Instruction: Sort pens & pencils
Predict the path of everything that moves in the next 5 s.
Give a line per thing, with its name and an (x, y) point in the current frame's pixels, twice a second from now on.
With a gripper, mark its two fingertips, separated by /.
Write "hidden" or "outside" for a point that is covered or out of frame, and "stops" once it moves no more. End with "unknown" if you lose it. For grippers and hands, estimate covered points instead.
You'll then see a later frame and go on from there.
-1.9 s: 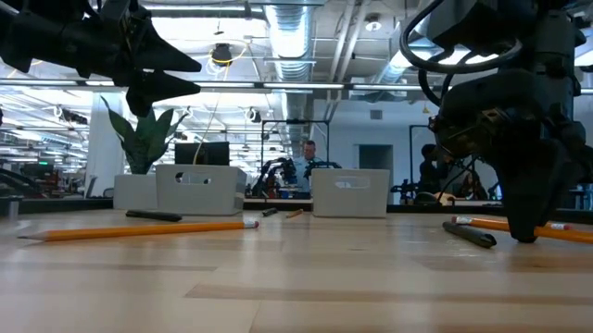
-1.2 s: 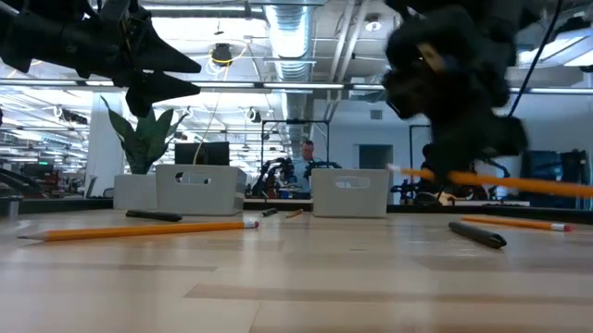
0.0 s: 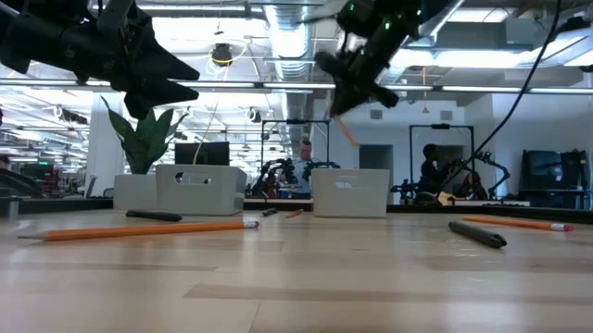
orange pencil: (345, 130) (355, 163) hidden hidden hidden hidden hidden hidden hidden hidden hidden
robot's right gripper: (330, 116)/(334, 118) (337, 162)/(341, 163) (343, 168)/(350, 170) (353, 166)/(364, 168) (389, 114)/(401, 117) (439, 103)/(455, 103) (482, 122)/(503, 120) (496, 149)/(521, 149) (519, 182)/(547, 180) (528, 186)/(558, 184) (527, 208)/(560, 208)

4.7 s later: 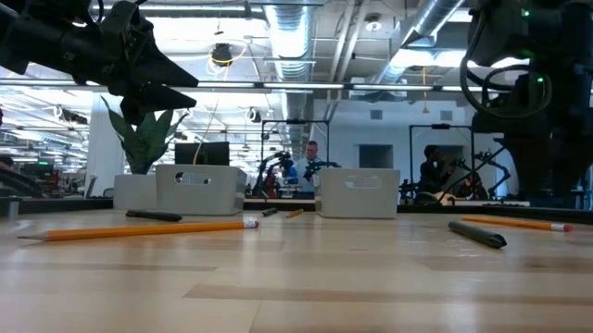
orange pencil: (516, 223) (516, 223) (516, 223) (516, 223) (516, 223) (516, 223) (516, 223) (514, 223) (508, 223) (507, 223) (497, 208)
robot's right gripper: (531, 198)/(563, 197) (517, 209)/(550, 208) (484, 206)/(514, 207) (485, 207)/(511, 208) (487, 208)/(513, 208) (494, 224)/(520, 222) (494, 227)/(516, 225) (491, 227)/(508, 227) (492, 227)/(503, 227) (495, 227)/(501, 227) (477, 211)/(482, 211)

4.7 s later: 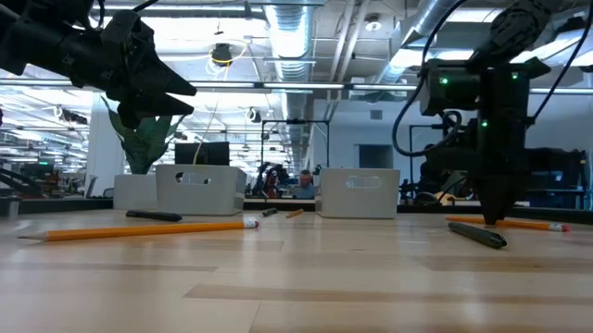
orange pencil: (507, 223) (491, 199) (438, 143) (389, 103) (362, 88) (363, 116) (365, 135) (367, 151) (368, 166) hidden hidden
robot's left gripper: (195, 109)/(197, 93) (195, 109)/(197, 93) (195, 109)/(197, 93) (191, 117)/(194, 102) (188, 123)/(192, 111) stops
robot's right gripper: (493, 225)/(499, 225) (476, 200)/(481, 200) (435, 149)/(439, 150) (379, 97)/(381, 97) (360, 87)/(359, 85) (370, 120)/(368, 118) (363, 161)/(359, 158) (362, 170)/(357, 167) stops

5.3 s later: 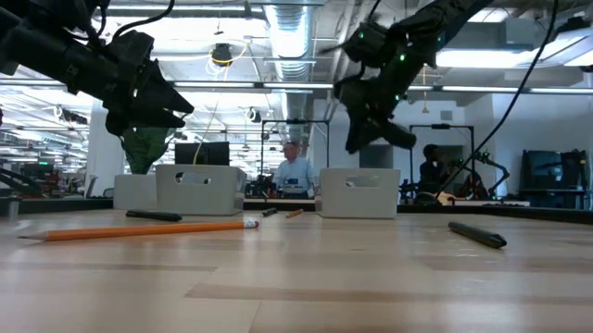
robot's right gripper: (351, 153)/(347, 149) (344, 105)/(346, 104) (375, 101)/(378, 105) (388, 99)/(392, 103) (421, 102)/(432, 111) (490, 105)/(507, 112) outside outside outside outside outside

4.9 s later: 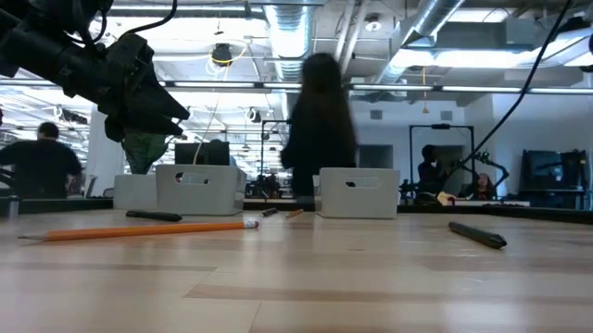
robot's left gripper: (184, 131)/(190, 117) (184, 131)/(190, 117) (184, 131)/(190, 117) (184, 131)/(189, 117) (184, 131)/(190, 117) (184, 130)/(191, 114) (196, 106)/(202, 84) (209, 48)/(208, 20) (252, 34)/(252, 7) (309, 40)/(313, 14) (319, 41)/(322, 14)
robot's right gripper: outside outside outside outside outside (492, 142)/(501, 147) (358, 93)/(363, 100) (316, 48)/(319, 56) stops

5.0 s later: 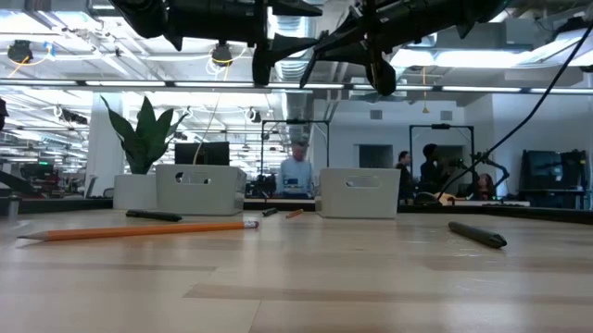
black pen: (313, 58) (313, 56) (313, 57) (313, 57) (313, 57) (313, 55) (313, 54) (313, 54) (313, 56) (307, 64) (272, 89)
robot's left gripper: (319, 41)/(322, 14) (317, 52)/(321, 26) (318, 47)/(322, 21) (321, 51)/(326, 27) (321, 51)/(325, 30) (322, 48)/(325, 33) (323, 42)/(324, 37) (323, 43)/(324, 38) (322, 45)/(323, 40) (321, 47)/(322, 43) (283, 76)/(284, 72)
robot's right gripper: (315, 50)/(318, 57) (315, 48)/(317, 56) (315, 48)/(317, 56) (315, 49)/(317, 56) (315, 46)/(317, 53) (314, 43)/(316, 51) (315, 43)/(316, 51) (315, 44)/(317, 51) (315, 42)/(319, 60) (326, 74)/(337, 98) (328, 78)/(339, 101)

